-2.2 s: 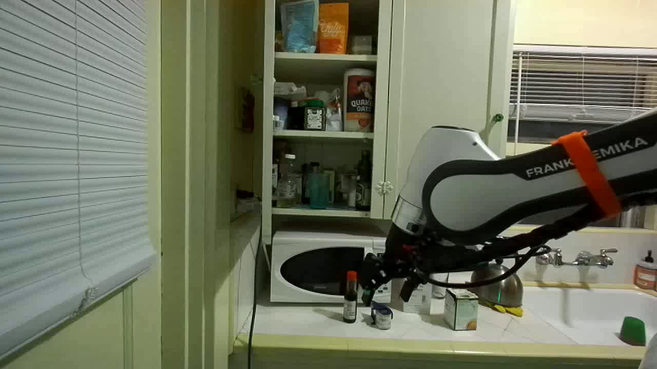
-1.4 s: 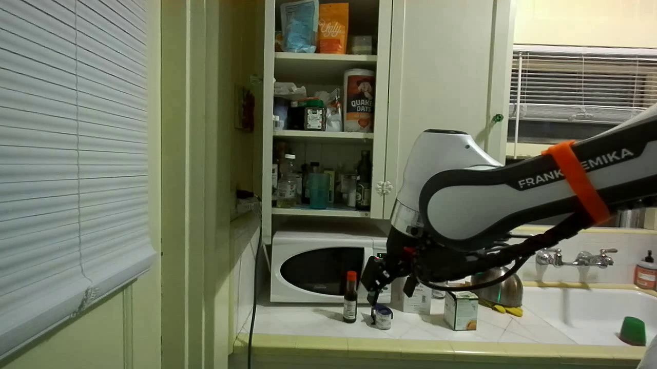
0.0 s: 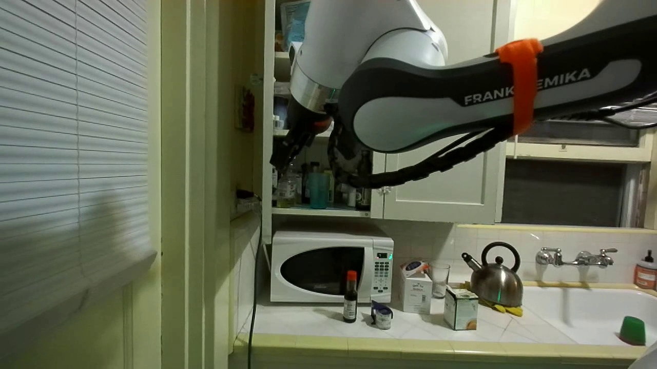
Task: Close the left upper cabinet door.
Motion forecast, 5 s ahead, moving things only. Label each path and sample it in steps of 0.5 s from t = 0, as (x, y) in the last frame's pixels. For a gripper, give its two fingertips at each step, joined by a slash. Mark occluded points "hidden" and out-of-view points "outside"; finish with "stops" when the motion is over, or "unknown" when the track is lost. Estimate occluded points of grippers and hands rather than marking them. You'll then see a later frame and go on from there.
cream cabinet door with green knob: (267, 117) (267, 117) (267, 117) (267, 117) (267, 117) (276, 116) (286, 116) (300, 115) stops
gripper: (306, 145)/(283, 170) (289, 133)/(273, 159) (254, 116)/(250, 126) (240, 102)/(240, 102) (242, 110)/(242, 110) (261, 108)/(261, 108) (289, 107)/(289, 107) (332, 107)/(331, 107) (334, 101)/(334, 101) (318, 102)/(318, 102) (322, 104)/(321, 104)

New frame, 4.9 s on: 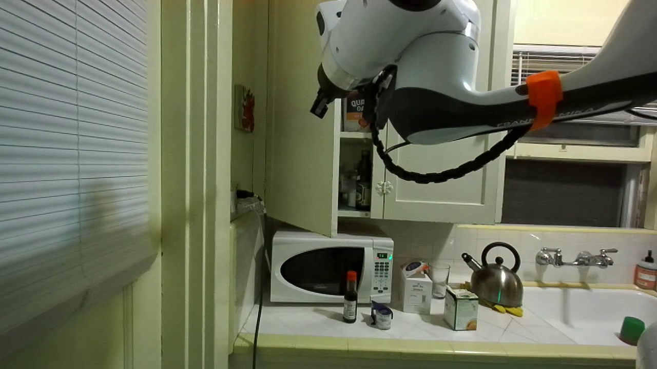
cream cabinet door with green knob: (304, 114) (304, 114) (308, 113) (315, 111) (320, 110) stops
gripper: (320, 102)/(320, 103) (328, 113)/(328, 113) (331, 119)/(330, 119) (350, 123)/(350, 123) (363, 127)/(363, 127) (367, 134)/(367, 135) stops

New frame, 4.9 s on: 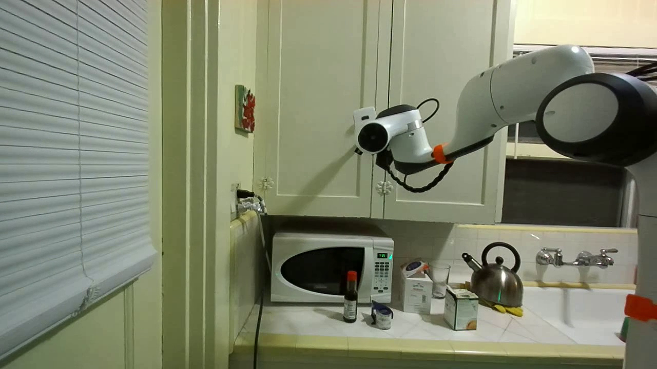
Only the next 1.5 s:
gripper: (366, 137)/(366, 138) (366, 144)/(366, 144) (375, 153)/(369, 161) (407, 142)/(390, 155)

